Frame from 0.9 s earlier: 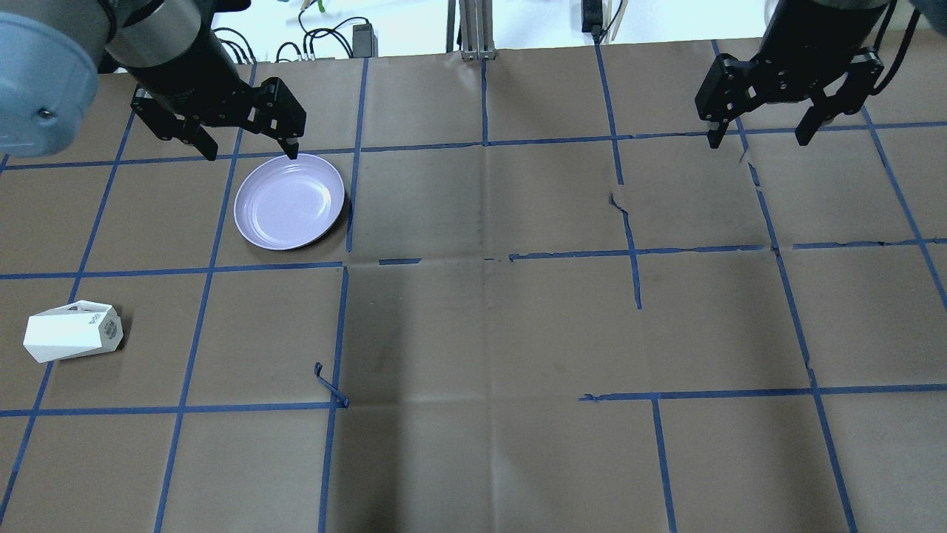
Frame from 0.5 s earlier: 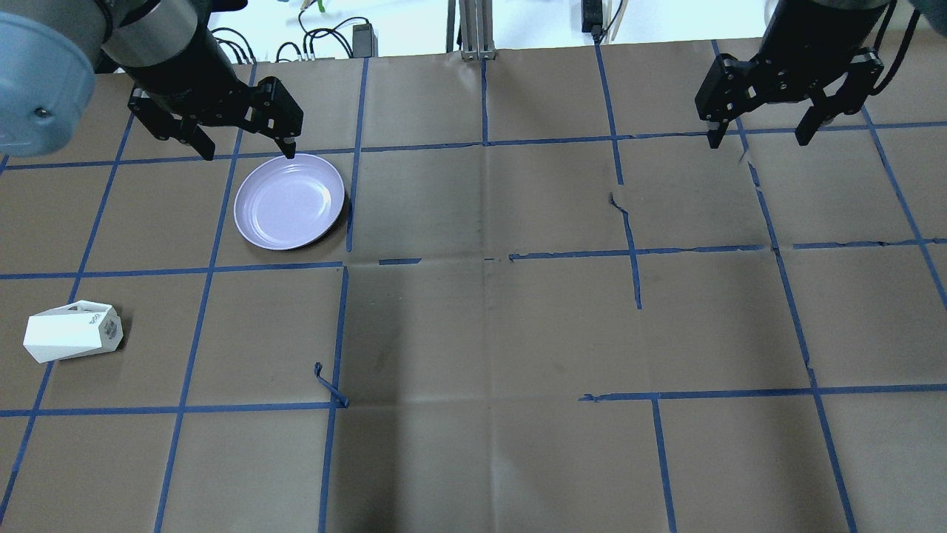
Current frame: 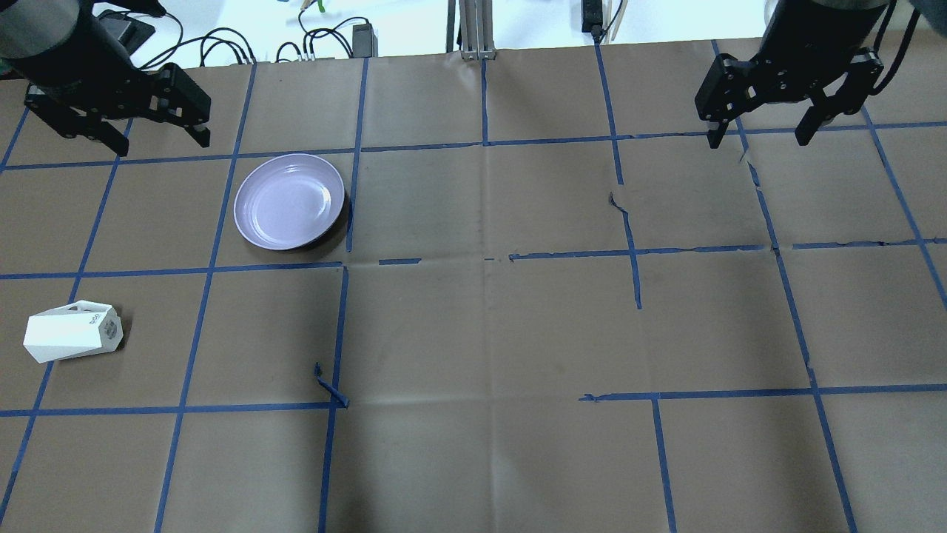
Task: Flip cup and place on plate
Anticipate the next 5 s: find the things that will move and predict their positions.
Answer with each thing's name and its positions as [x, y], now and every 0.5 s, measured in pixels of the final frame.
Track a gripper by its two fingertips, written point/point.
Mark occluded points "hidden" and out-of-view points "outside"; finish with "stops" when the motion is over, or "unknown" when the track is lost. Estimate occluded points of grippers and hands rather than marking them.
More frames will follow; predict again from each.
white faceted cup: [73, 332] [73, 332] [73, 332] [73, 332] [73, 332] [73, 332] [73, 321] [73, 296] [74, 272] [116, 231] [200, 191]
robot's left gripper: [131, 151]/[207, 142] [25, 163]/[100, 154] outside/[13, 198] outside outside [24, 328]/[27, 330] [46, 331]/[43, 331] [45, 322]/[44, 322] [36, 284]/[36, 284] [100, 213]/[101, 213] [202, 175]/[204, 175]

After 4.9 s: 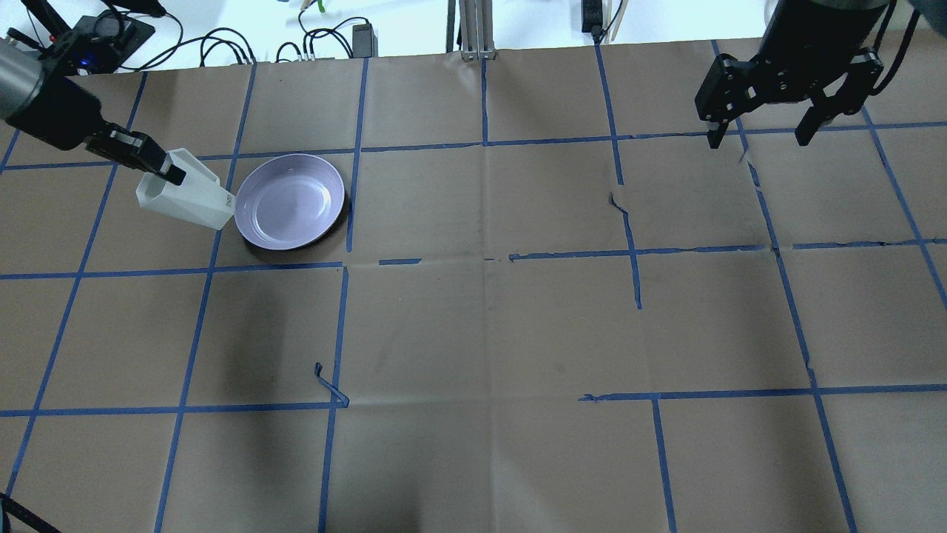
white faceted cup: [186, 192] [246, 184] [260, 192] [272, 202] [273, 203] [272, 202] [272, 196] stops
robot's left gripper: [183, 180]/[185, 180] [255, 170]/[258, 171] [287, 179]/[288, 180] [289, 191]/[291, 192] [290, 193]/[292, 194] [289, 191]/[298, 195] [274, 169]/[315, 181] [269, 150]/[324, 159] [265, 153]/[331, 159] [248, 160]/[320, 165] [234, 157]/[307, 163]

